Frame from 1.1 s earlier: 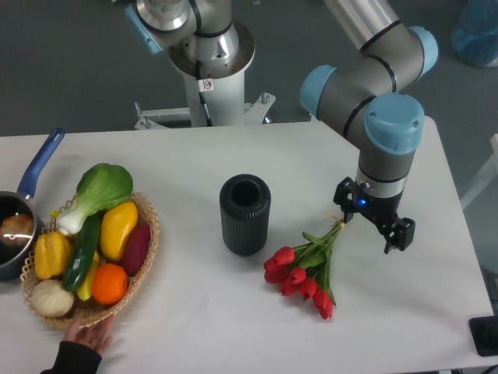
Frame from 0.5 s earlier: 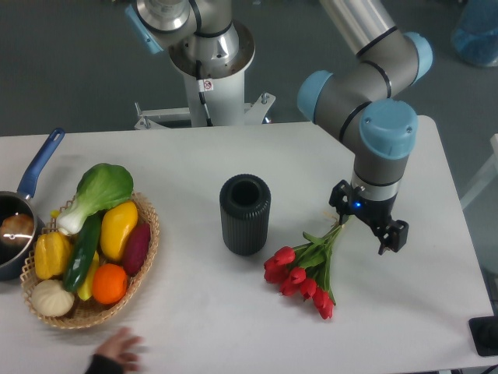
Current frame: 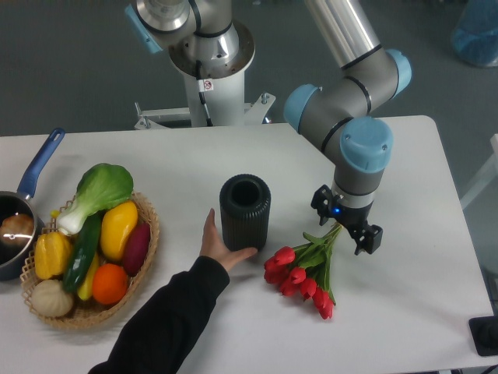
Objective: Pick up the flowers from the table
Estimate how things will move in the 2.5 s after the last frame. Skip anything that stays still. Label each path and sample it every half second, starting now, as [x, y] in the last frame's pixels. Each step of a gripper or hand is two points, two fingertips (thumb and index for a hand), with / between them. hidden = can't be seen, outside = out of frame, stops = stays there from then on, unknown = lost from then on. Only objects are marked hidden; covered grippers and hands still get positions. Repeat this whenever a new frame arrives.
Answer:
bunch of red tulips: [305, 270] [305, 270] [310, 271] [315, 273] [340, 276] [377, 284]
dark ribbed cylindrical vase: [245, 214] [219, 235] [211, 238] [202, 242] stops
robot gripper: [322, 224]/[357, 254] [307, 232]/[341, 259] [316, 237]/[338, 254] [326, 242]/[335, 249] [348, 244]/[357, 250] [384, 249]/[394, 255]
human hand: [257, 250]/[212, 209] [240, 261]/[194, 231] outside outside outside outside

